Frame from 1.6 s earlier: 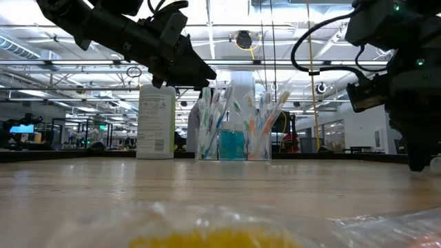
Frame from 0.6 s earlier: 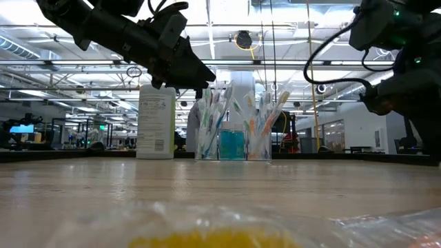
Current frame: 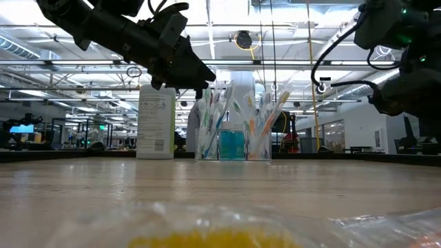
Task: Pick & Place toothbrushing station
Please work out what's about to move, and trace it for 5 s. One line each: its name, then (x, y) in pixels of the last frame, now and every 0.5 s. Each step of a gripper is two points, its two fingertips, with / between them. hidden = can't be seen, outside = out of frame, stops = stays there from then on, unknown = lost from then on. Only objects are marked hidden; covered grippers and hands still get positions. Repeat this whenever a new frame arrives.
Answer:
small blue mouthwash bottle: hidden hidden hidden hidden hidden (274, 95) (249, 108) (243, 118) (238, 128) (239, 135) (239, 141)
robot's right gripper: outside outside outside outside (350, 134)/(358, 142) (270, 65)/(273, 69) (237, 84)/(242, 85) (240, 91)/(244, 92) (239, 109)/(243, 109) (232, 107)/(240, 108) (245, 83)/(250, 85)

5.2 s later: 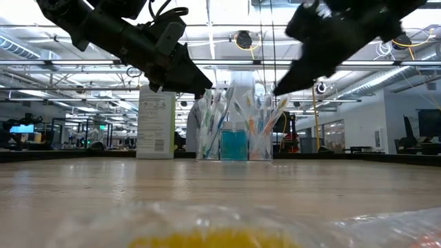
wrapped orange toothbrush: (338, 233) (338, 233) (338, 233) (311, 157) (284, 81) (288, 56) (293, 31) (292, 27) (290, 27) (287, 30) (277, 45)
robot's left gripper: (205, 91)/(211, 85) (206, 89)/(212, 82) (206, 88)/(213, 80) (207, 80)/(210, 69) (213, 66)/(213, 62) (222, 77)/(223, 79) (275, 48)/(281, 47) (280, 41)/(286, 39) (284, 17)/(291, 14) (283, 19)/(286, 17) (281, 32)/(281, 31)
robot's right gripper: (278, 87)/(275, 92) (431, 79)/(368, 101) outside outside/(436, 239) (350, 91)/(348, 91) (324, 47)/(322, 46) (315, 56)/(314, 56) (312, 47)/(311, 48) (310, 54)/(309, 54) (310, 52)/(308, 52) (304, 73)/(303, 73)

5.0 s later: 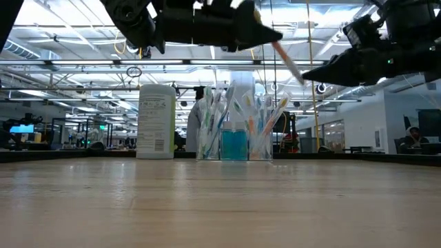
wrapped orange toothbrush: (277, 45) (258, 77) (256, 92) (255, 107) (254, 113) (254, 115) stops
robot's left gripper: (281, 32)/(281, 31) (261, 67)/(262, 66) (251, 76)/(252, 75) (252, 84)/(252, 84) (257, 110)/(259, 110) (250, 99)/(257, 98) (204, 35)/(210, 32) outside (115, 9)/(115, 9) (105, 34)/(105, 33) (110, 48)/(109, 47)
robot's right gripper: (304, 73)/(303, 73) (306, 87)/(304, 85) (306, 87)/(304, 85) (306, 87)/(304, 85) (306, 88)/(305, 87) (306, 87)/(304, 86) (318, 59)/(315, 61) (339, 50)/(338, 50) (345, 48)/(345, 48) (347, 61)/(347, 61) (346, 66)/(346, 66)

